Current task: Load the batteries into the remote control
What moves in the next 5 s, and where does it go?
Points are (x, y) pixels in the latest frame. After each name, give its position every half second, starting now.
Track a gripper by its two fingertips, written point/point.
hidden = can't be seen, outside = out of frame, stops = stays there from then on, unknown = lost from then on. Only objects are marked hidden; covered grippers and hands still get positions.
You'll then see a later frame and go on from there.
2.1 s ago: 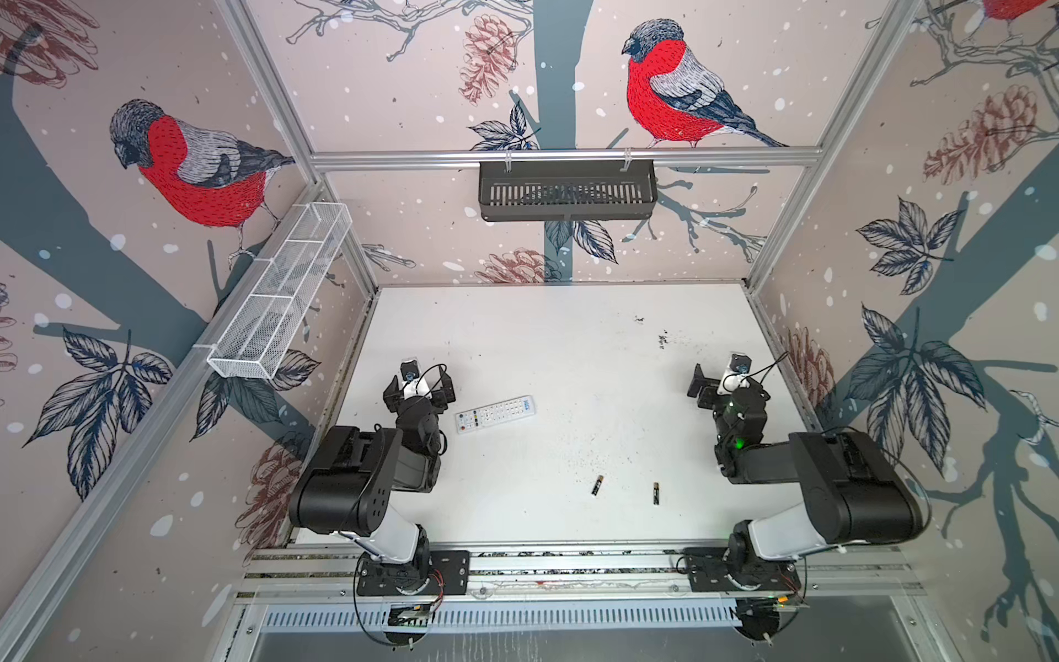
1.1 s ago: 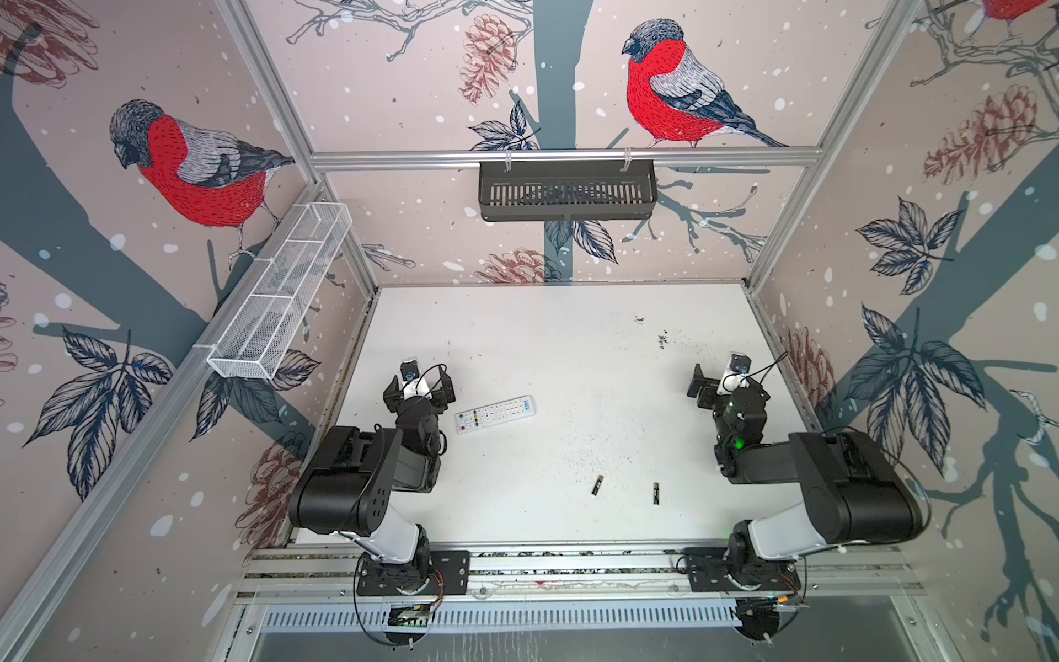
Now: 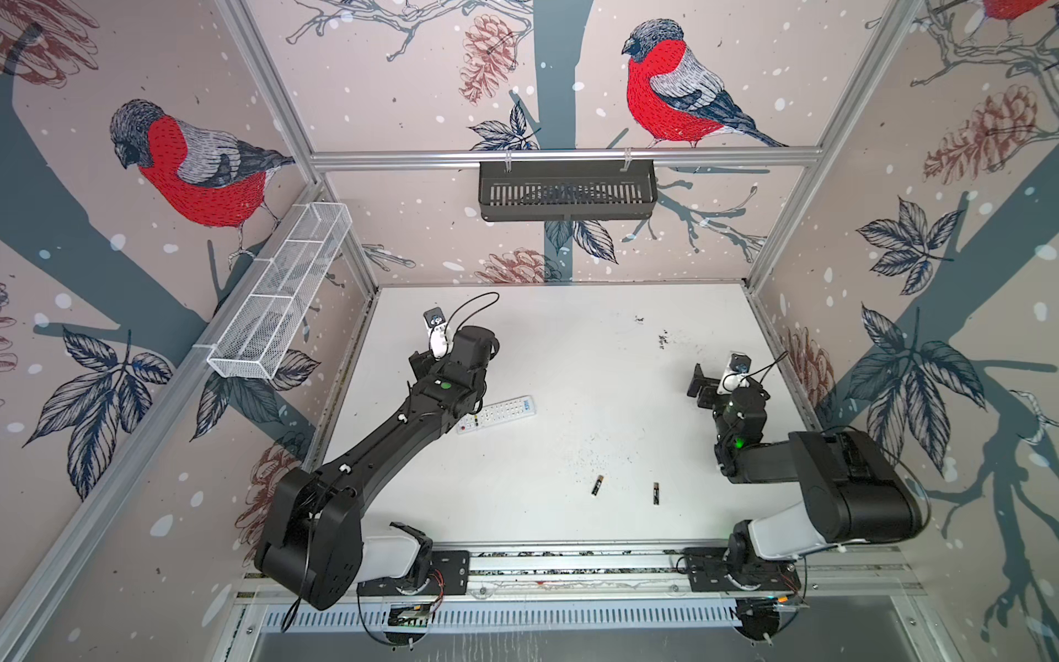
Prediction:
white remote control: (495, 414) (495, 414) (495, 414) (495, 414) (496, 422) (498, 430) (497, 429) (520, 409) (564, 372) (574, 397) (572, 407)
robot's left gripper: (417, 352)/(458, 335) (431, 401)/(474, 387) (441, 419)/(482, 405) (451, 434)/(489, 419) (452, 432)/(490, 417) (450, 424)/(488, 409) (447, 423)/(486, 408) (464, 417)/(501, 409) (532, 397)/(557, 411) (563, 376)/(575, 409) (568, 375)/(573, 401)
robot's right gripper: (698, 366)/(740, 373) (662, 344)/(703, 338) (558, 376)/(585, 352) (521, 380)/(545, 357) (526, 420)/(547, 389) (533, 460)/(551, 424) (514, 450)/(527, 425) (536, 443)/(546, 426) (581, 410)/(589, 398) (600, 439)/(598, 422) (600, 446)/(596, 428)

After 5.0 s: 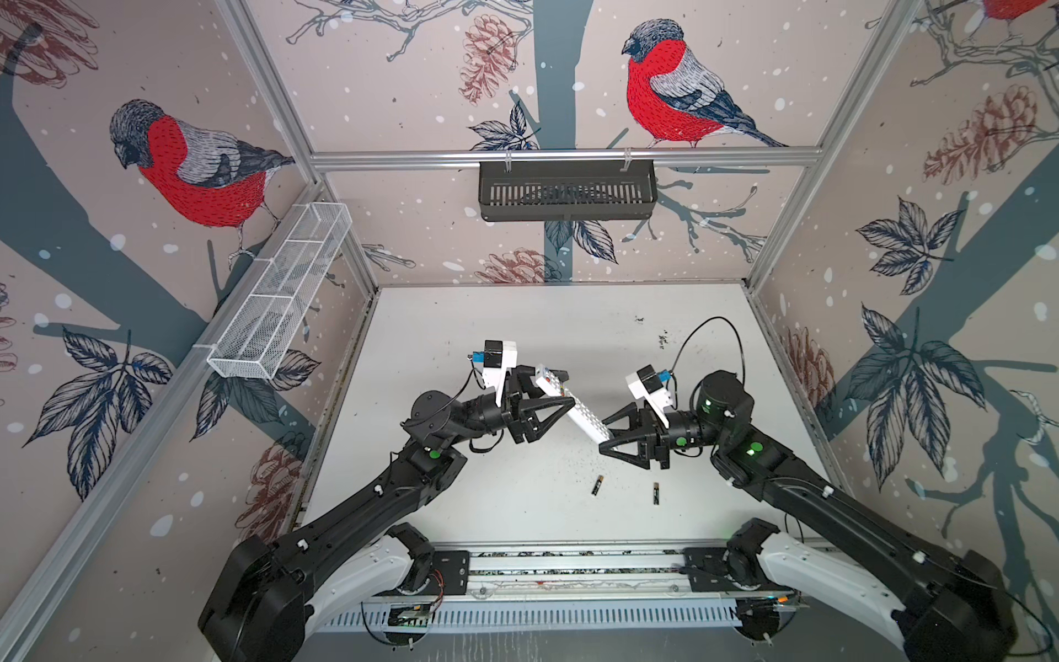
white remote control: (572, 407) (570, 402) (558, 398) (549, 396) (558, 391) (568, 411) (572, 432) (563, 424) (539, 416) (520, 427) (506, 428)
white battery cover: hidden hidden hidden hidden (577, 407) (583, 434) (587, 459) (578, 449) (556, 437) (537, 443) (524, 440)
robot's left gripper: (568, 375)/(573, 401) (567, 379)/(572, 397) (551, 374)/(564, 384) (543, 378)/(557, 386) (547, 381)/(561, 390) (547, 383)/(570, 408) (568, 401)/(574, 424) (568, 406)/(571, 412) (535, 396)/(541, 399) (508, 414)/(514, 415) (488, 417)/(494, 415)
robot's right gripper: (600, 446)/(596, 428) (597, 445)/(594, 417) (567, 431)/(584, 401) (553, 422)/(564, 407) (560, 424)/(566, 413) (576, 435)/(579, 425) (576, 460)/(575, 451) (579, 463)/(575, 440) (575, 412)/(593, 400) (540, 424)/(570, 419) (520, 430)/(551, 426)

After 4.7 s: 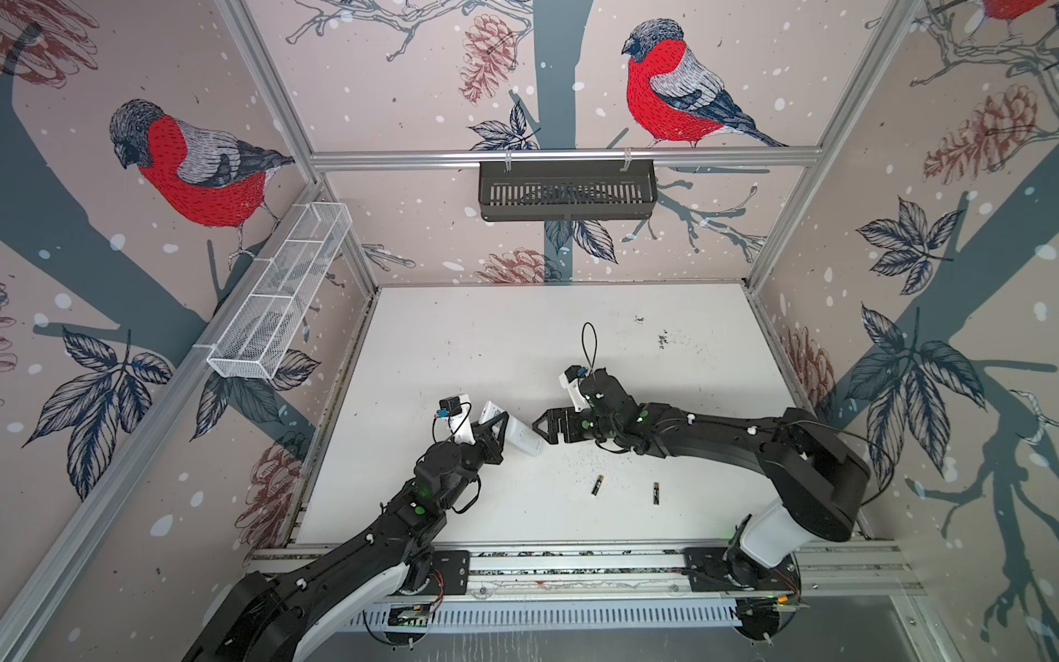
white remote control: (513, 429) (501, 428) (490, 425) (485, 422) (490, 422) (494, 424) (496, 424) (500, 425) (508, 428) (514, 430) (518, 432)
white battery cover: (531, 442) (519, 439) (508, 434) (502, 430) (505, 433) (509, 435) (511, 437) (515, 440) (522, 446) (527, 449) (532, 452)
robot's left gripper: (500, 414)/(506, 414) (485, 417)/(491, 415) (481, 417)/(487, 415) (474, 413)/(481, 410) (482, 411)/(488, 409) (484, 411)/(491, 410) (486, 411)/(492, 410) (488, 411)/(494, 410) (501, 413)/(507, 413) (508, 411)/(514, 411) (513, 414)/(519, 415)
robot's right gripper: (533, 427)/(564, 423) (514, 431)/(545, 428) (503, 429)/(534, 429) (497, 424)/(531, 422) (506, 423)/(541, 418) (513, 423)/(548, 417) (514, 422)/(550, 412) (519, 434)/(550, 416) (522, 444)/(545, 416) (521, 450)/(539, 425) (527, 447)/(536, 433)

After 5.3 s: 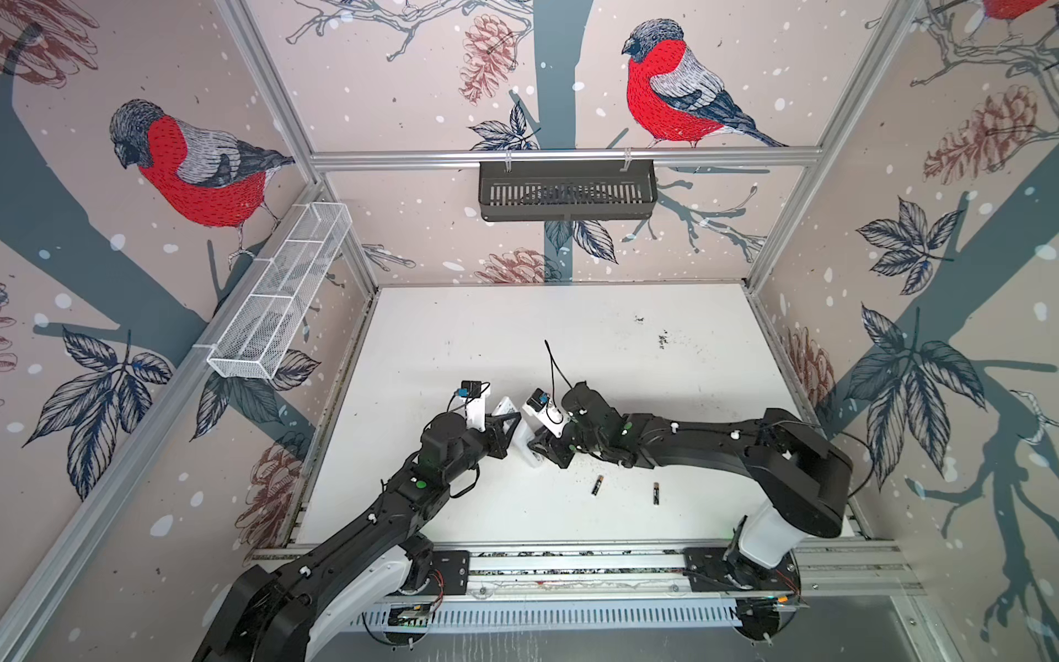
white battery cover: (533, 453) (534, 450) (546, 437) (587, 417) (617, 407) (631, 402) stops
robot's right gripper: (528, 447)/(535, 436) (530, 443)/(533, 439) (541, 430)/(542, 429) (593, 397)/(595, 396) (631, 395)/(636, 393) (617, 401)/(631, 397) (602, 453)/(623, 447) (630, 476)/(650, 474) (598, 485)/(625, 471) (608, 495)/(635, 476) (604, 496)/(627, 474)

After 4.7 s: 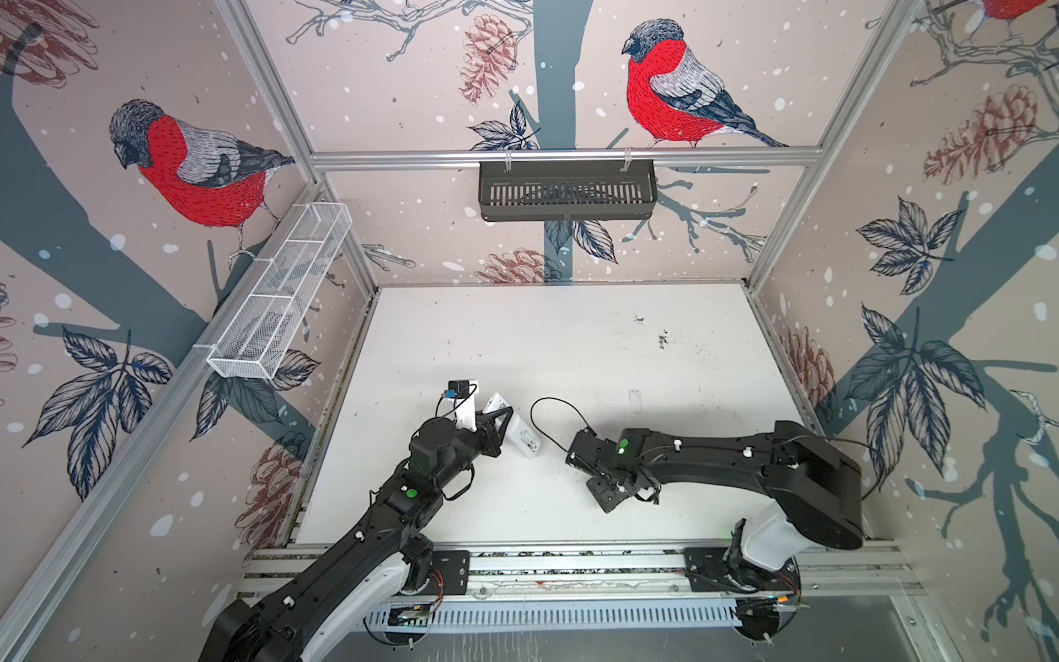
robot's right gripper: (603, 496)/(629, 476) (594, 493)/(616, 470) (575, 481)/(594, 459) (570, 465)/(587, 444) (560, 449)/(569, 434) (561, 444)/(566, 437) (580, 423)/(585, 420) (586, 427)/(595, 423) (589, 430)/(595, 427) (594, 442)/(598, 439) (585, 474)/(588, 470)

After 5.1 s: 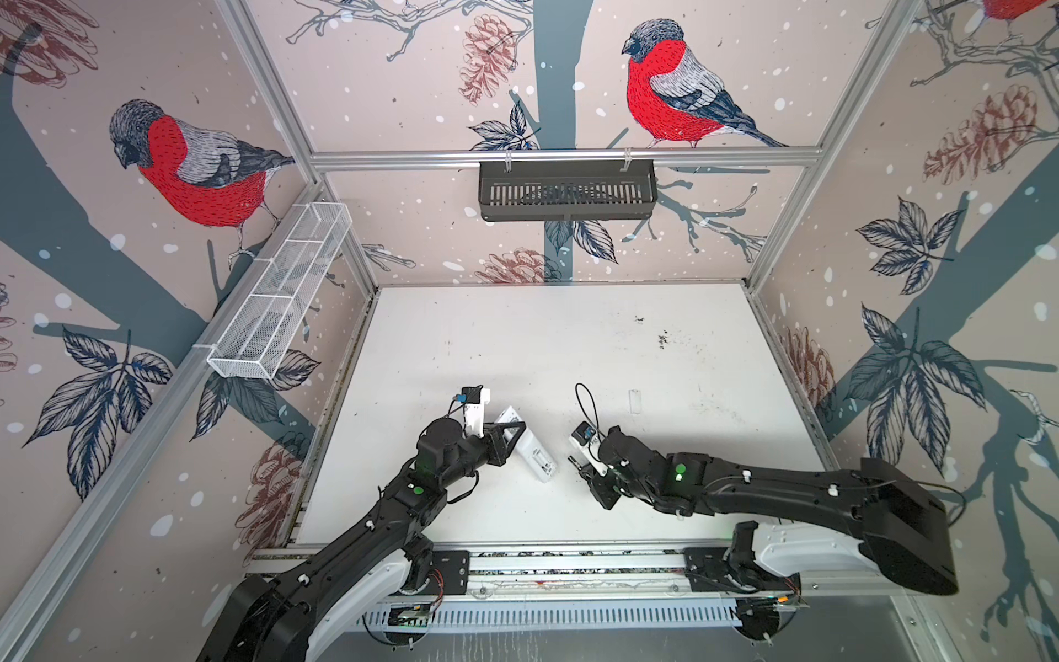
small black battery: (574, 463) (554, 468) (551, 463) (549, 460) (547, 459) (544, 457) (543, 456) (542, 453) stops
robot's right gripper: (581, 474)/(584, 470) (561, 478)/(564, 474) (558, 471)/(561, 468) (555, 465)/(558, 461) (552, 462)/(557, 457) (549, 470)/(555, 462) (547, 471)/(554, 459) (550, 465)/(557, 454) (548, 467)/(553, 459) (552, 458)/(555, 453) (550, 455)/(553, 451)

